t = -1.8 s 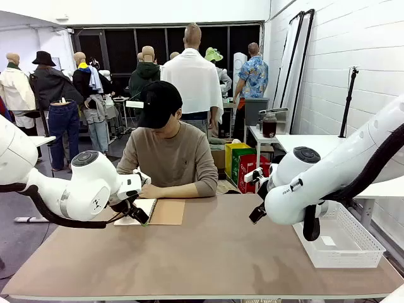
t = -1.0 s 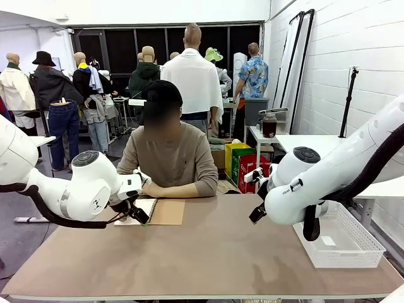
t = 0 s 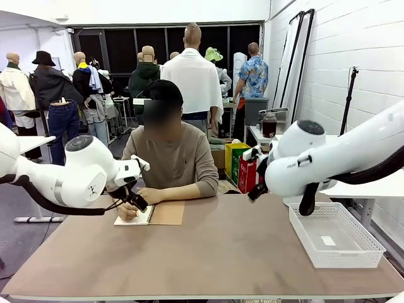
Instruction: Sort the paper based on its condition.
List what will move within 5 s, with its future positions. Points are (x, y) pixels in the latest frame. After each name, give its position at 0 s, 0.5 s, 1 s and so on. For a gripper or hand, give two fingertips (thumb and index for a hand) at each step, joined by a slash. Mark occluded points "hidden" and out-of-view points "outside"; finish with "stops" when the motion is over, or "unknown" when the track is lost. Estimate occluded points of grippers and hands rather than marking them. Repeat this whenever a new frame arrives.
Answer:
robot's left gripper: (145, 212)/(127, 202) (138, 184)/(119, 174) (133, 175)/(114, 166) (131, 173)/(114, 164) (133, 170)/(118, 161) stops
robot's right gripper: (268, 187)/(252, 198) (269, 167)/(254, 178) (270, 160)/(255, 172) (264, 157)/(253, 167) stops

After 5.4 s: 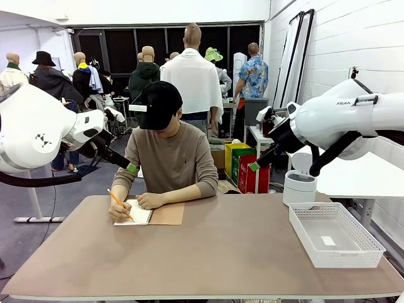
orange pencil: (121, 205) (120, 205) (117, 205) (114, 205) (115, 205) (115, 204) (114, 204) (111, 204) (110, 204) stops
hand on the left: (129, 212)/(128, 218) (128, 212)/(127, 218) (125, 212)/(124, 217) (123, 212)/(122, 217) (124, 212)/(123, 218) (123, 212)/(122, 218) (122, 212)/(120, 218) (119, 212)/(118, 218) (117, 212)/(116, 218) stops

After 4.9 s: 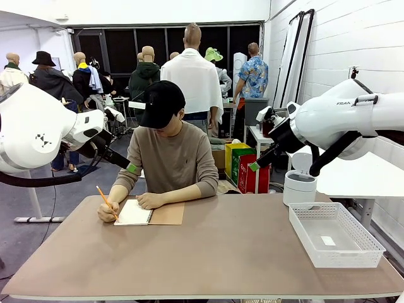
white sheet of notebook paper: (136, 212) (136, 212) (136, 212) (136, 212) (136, 212) (136, 211) (137, 210) (142, 202) (144, 196) (139, 195) (139, 195)
orange pencil: (108, 204) (107, 204) (124, 203) (154, 203) (177, 206) (192, 214) stops
hand on the left: (116, 213)/(114, 218) (114, 213)/(113, 218) (119, 212)/(120, 215) (128, 211)/(135, 211) (135, 211)/(143, 211) (138, 213)/(143, 218) (147, 211)/(145, 218) (157, 203)/(155, 210) (158, 194)/(161, 199) (151, 195)/(154, 201) (151, 197)/(151, 204)
hand on the right: (136, 196)/(138, 201) (136, 196)/(138, 201) (145, 196)/(146, 201) (158, 198)/(161, 201) (173, 202)/(177, 204) (189, 210)/(196, 210) (164, 208)/(164, 218) (158, 211)/(160, 223) stops

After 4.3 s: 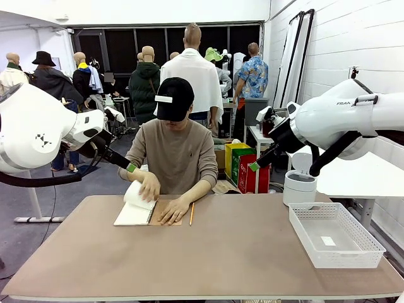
white sheet of notebook paper: (140, 196) (139, 195) (139, 194) (141, 192) (150, 181) (153, 171) (146, 180) (152, 177) (158, 174) (169, 172) (198, 178)
hand on the left: (151, 194)/(155, 199) (151, 196)/(152, 203) (151, 198)/(150, 206) (152, 196)/(150, 206) (159, 179)/(161, 188) (158, 164)/(163, 173) (151, 172)/(157, 177) (154, 173)/(156, 178) (157, 174)/(156, 179) (160, 176)/(157, 181) (163, 180)/(162, 186)
hand on the right: (158, 211)/(160, 223) (159, 211)/(161, 223) (159, 211)/(161, 223) (159, 211)/(161, 223) (159, 211)/(161, 223) (161, 203)/(161, 215) (169, 169)/(163, 182) (172, 170)/(166, 181) (175, 172)/(170, 180) (182, 173)/(177, 180) (199, 176)/(197, 184)

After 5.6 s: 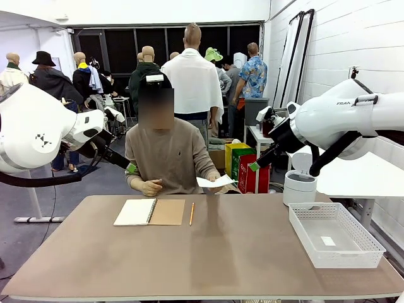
white sheet of notebook paper: (215, 182) (221, 185) (223, 185) (223, 184) (225, 184) (226, 184) (226, 185) stops
hand on the right: (212, 179)/(210, 188) (217, 181)/(215, 190) (220, 182)/(217, 191) (220, 181)/(218, 190) (221, 181)/(219, 190) (221, 181)/(220, 190) (222, 182)/(220, 191) (223, 182)/(221, 191) (222, 183)/(221, 191) (222, 184)/(221, 191) (220, 185)/(221, 193)
robot's right gripper: (263, 156)/(253, 167) (269, 160)/(256, 165) (267, 166)/(253, 161) (269, 167)/(254, 163) (270, 178)/(255, 167) (263, 184)/(253, 165) (256, 196)/(246, 175) (250, 197)/(241, 176) (246, 193)/(242, 182) (242, 186)/(242, 186) (242, 184)/(241, 184)

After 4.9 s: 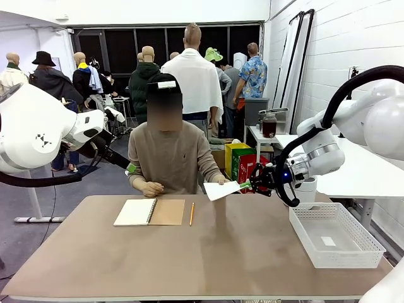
white sheet of notebook paper: (223, 189) (235, 183) (277, 198) (296, 197) (304, 195) (317, 199) (318, 213) (316, 221) (322, 228) (325, 234) (327, 240)
orange pencil: (192, 214) (192, 214) (192, 214) (178, 201) (147, 187) (129, 189) (130, 202) (131, 205) stops
hand on the left: (162, 186)/(163, 189) (162, 186)/(163, 189) (162, 186)/(163, 189) (164, 187)/(162, 191) (145, 186)/(142, 191) (135, 193)/(133, 198) (140, 208)/(138, 213) (141, 212)/(139, 217) (141, 212)/(139, 217) stops
hand on the right: (221, 184)/(222, 192) (214, 193)/(221, 199) (189, 206)/(197, 210) (175, 194)/(179, 199) (160, 195)/(160, 201) (149, 201)/(147, 208) (149, 200)/(146, 215) stops
robot's right gripper: (242, 186)/(242, 186) (248, 174)/(248, 174) (285, 185)/(285, 185) (303, 183)/(303, 183) (305, 183)/(304, 183) (324, 188)/(324, 188) (323, 204)/(323, 204) (323, 214)/(323, 214) (332, 221)/(332, 221) (338, 227)/(338, 227) (342, 233)/(330, 230)

